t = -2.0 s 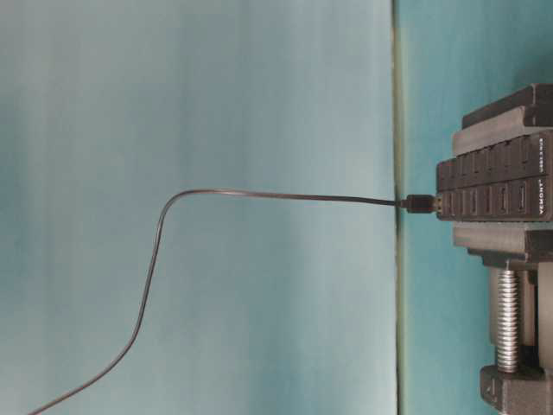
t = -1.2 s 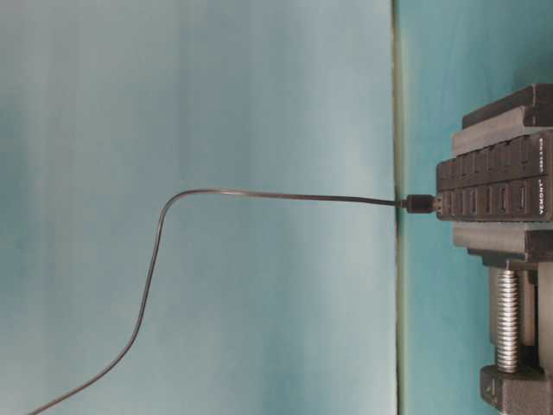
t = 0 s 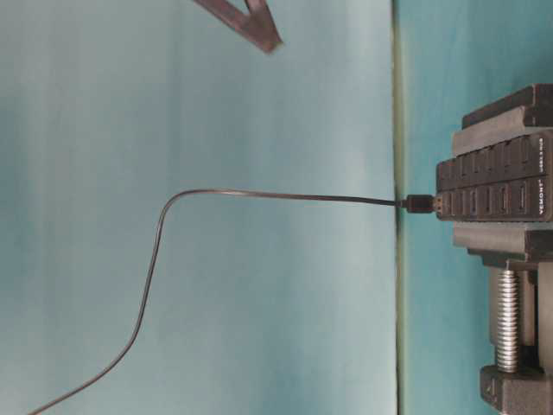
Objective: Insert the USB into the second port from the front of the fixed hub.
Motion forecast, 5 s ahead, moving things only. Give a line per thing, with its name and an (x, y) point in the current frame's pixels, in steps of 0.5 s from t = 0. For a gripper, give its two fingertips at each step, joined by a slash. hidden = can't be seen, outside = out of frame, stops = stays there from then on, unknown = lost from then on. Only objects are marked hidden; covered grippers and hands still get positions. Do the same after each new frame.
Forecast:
black USB plug with cable: (423, 204) (423, 204) (423, 204) (423, 204) (423, 204) (423, 204) (423, 204) (423, 204) (423, 205) (423, 205) (410, 206)
robot's right gripper: (263, 29)/(263, 29) (308, 88)/(308, 88) (354, 130)/(354, 130) (374, 154)/(374, 154) (390, 159)/(390, 159) (396, 169)/(388, 166) (404, 178)/(377, 167) (420, 210)/(391, 196) (419, 209)/(397, 198) (409, 205)/(406, 204) (403, 206)/(400, 204)

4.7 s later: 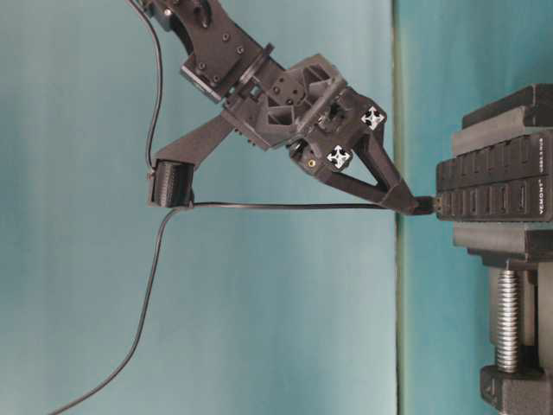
black USB plug with cable: (423, 205) (400, 206) (377, 207) (353, 208) (365, 209) (402, 208) (410, 209) (425, 206) (445, 200) (462, 198) (471, 198)
robot's right gripper: (409, 205)/(406, 204) (361, 209)/(358, 207) (330, 204)/(329, 203) (333, 204)/(331, 203) (336, 205)/(334, 204) (379, 205)/(376, 205) (386, 206)/(384, 206) (396, 205)/(393, 205) (413, 197)/(410, 197) (440, 193)/(436, 193) (445, 196)/(441, 196)

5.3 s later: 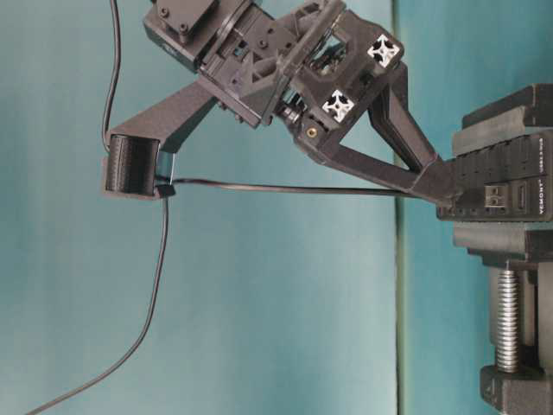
black USB plug with cable: (472, 196) (471, 198) (473, 202) (476, 203) (485, 198) stops
robot's right gripper: (451, 190)/(448, 190) (449, 193)/(446, 193) (448, 203)/(444, 203) (454, 202)/(451, 201) (477, 180)/(474, 179) (478, 181)/(474, 181) (490, 180)/(486, 180) (495, 175)/(491, 175) (493, 177)/(489, 177) (493, 182)/(478, 180) (507, 194)/(464, 187)

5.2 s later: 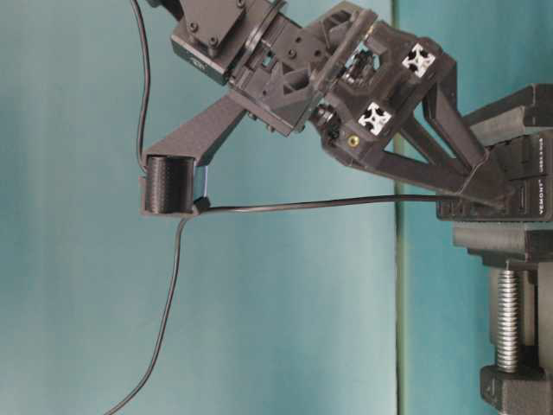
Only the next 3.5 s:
robot's right gripper: (507, 193)/(464, 186) (483, 182)/(445, 176) (446, 160)/(416, 159) (437, 144)/(409, 147) (429, 131)/(403, 136) (422, 129)/(397, 135) stops

